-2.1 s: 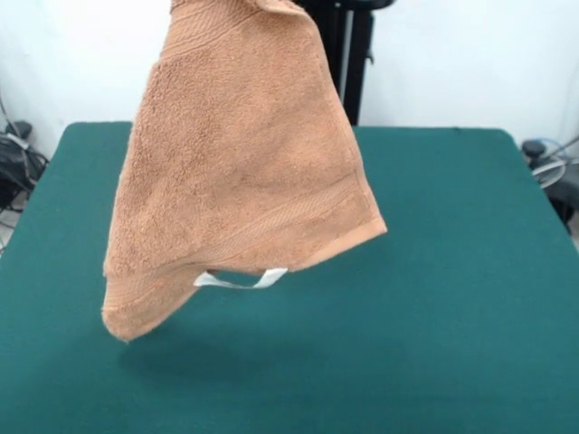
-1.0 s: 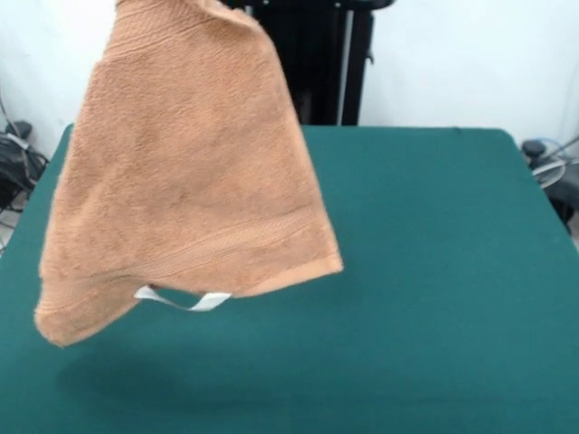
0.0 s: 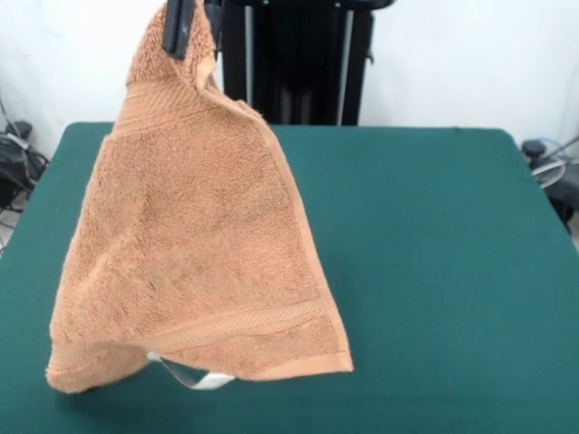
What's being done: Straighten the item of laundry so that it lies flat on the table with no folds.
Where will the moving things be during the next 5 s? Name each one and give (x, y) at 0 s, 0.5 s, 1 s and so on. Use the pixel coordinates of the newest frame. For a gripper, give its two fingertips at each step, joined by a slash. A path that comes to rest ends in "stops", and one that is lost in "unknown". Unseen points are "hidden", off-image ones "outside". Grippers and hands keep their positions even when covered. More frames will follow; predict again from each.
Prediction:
orange towel: (185, 233) (185, 258) (188, 277) (202, 283) (210, 285) (218, 290) (220, 292) (236, 274) (270, 235) (274, 232) (271, 237)
gripper: (201, 62)/(200, 62) (193, 91)/(192, 91) (208, 112)/(207, 112) (236, 115)/(235, 114) (251, 121)/(250, 121) (267, 135)/(266, 135) (279, 139)/(278, 139) (291, 120)/(290, 120) (339, 94)/(339, 94) (349, 101)/(349, 101) (348, 117)/(347, 116)

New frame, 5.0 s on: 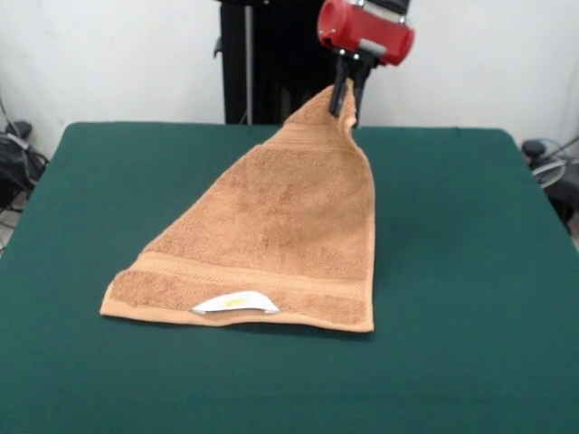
orange towel: (271, 237) (271, 239) (271, 241) (272, 242) (271, 245) stops
gripper: (348, 115)/(348, 115) (347, 121)/(346, 121) (350, 125)/(349, 125) (359, 137)/(358, 137) (356, 146)/(356, 145) (353, 157)/(352, 157) (361, 162)/(360, 162) (360, 164)/(359, 164) (359, 165)/(358, 165) (362, 166)/(354, 165) (373, 167)/(346, 163)

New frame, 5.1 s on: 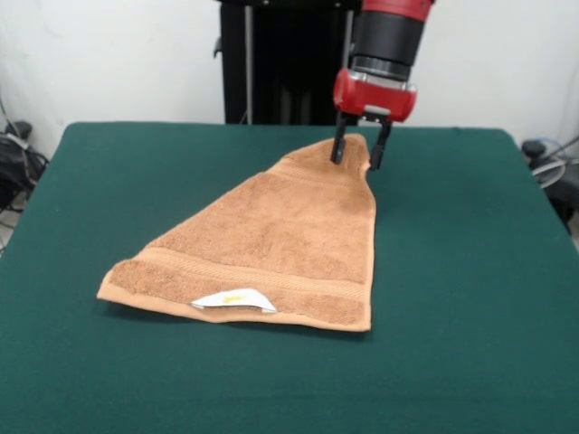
gripper: (373, 167)/(346, 163) (372, 167)/(345, 163) (365, 151)/(335, 145) (365, 161)/(332, 154) (378, 186)/(345, 180) (376, 205)/(343, 198) (380, 219)/(345, 211) (408, 239)/(370, 228) (426, 274)/(388, 261) (417, 292)/(383, 277) (414, 281)/(383, 267)

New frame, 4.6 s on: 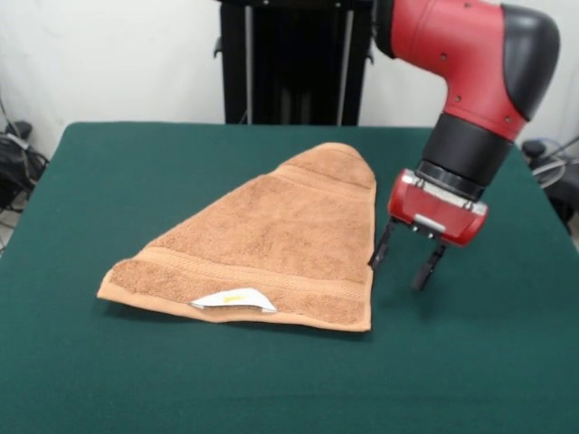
gripper: (415, 289)/(382, 274) (410, 280)/(379, 266) (393, 283)/(359, 267) (383, 297)/(347, 279) (385, 318)/(349, 300) (379, 324)/(344, 307) (364, 325)/(332, 310) (358, 323)/(327, 308) (354, 323)/(322, 307) (378, 325)/(343, 308) (397, 329)/(360, 314)

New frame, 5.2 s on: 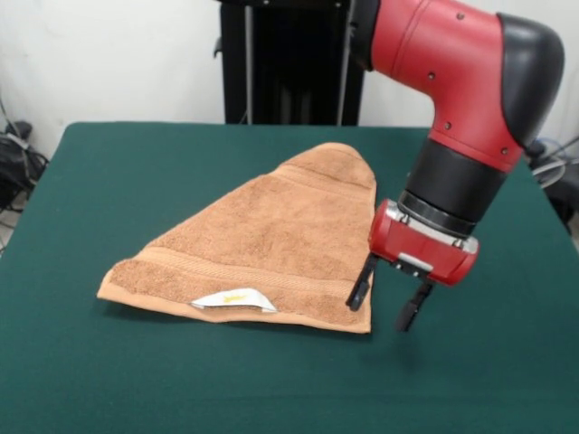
gripper: (398, 330)/(362, 314) (392, 332)/(358, 317) (390, 332)/(356, 317) (391, 332)/(357, 318) (393, 333)/(359, 319) (390, 339)/(357, 325) (390, 341)/(358, 327) (390, 341)/(358, 327) (390, 339)/(358, 326) (393, 340)/(361, 327) (376, 335)/(376, 335)

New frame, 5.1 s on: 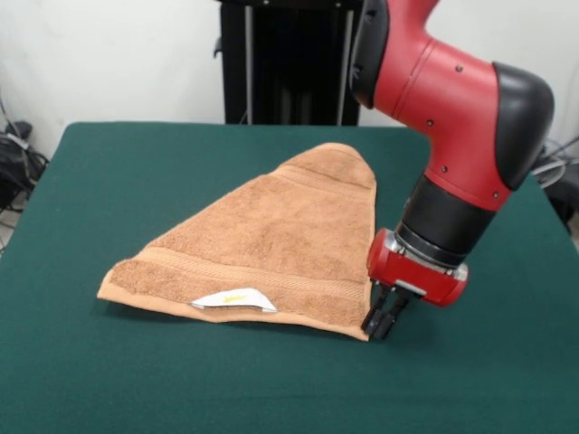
gripper: (376, 337)/(376, 337) (375, 339)/(375, 339) (375, 339)/(375, 339) (386, 345)/(353, 332) (386, 345)/(354, 332) (388, 343)/(355, 330) (388, 338)/(356, 325) stops

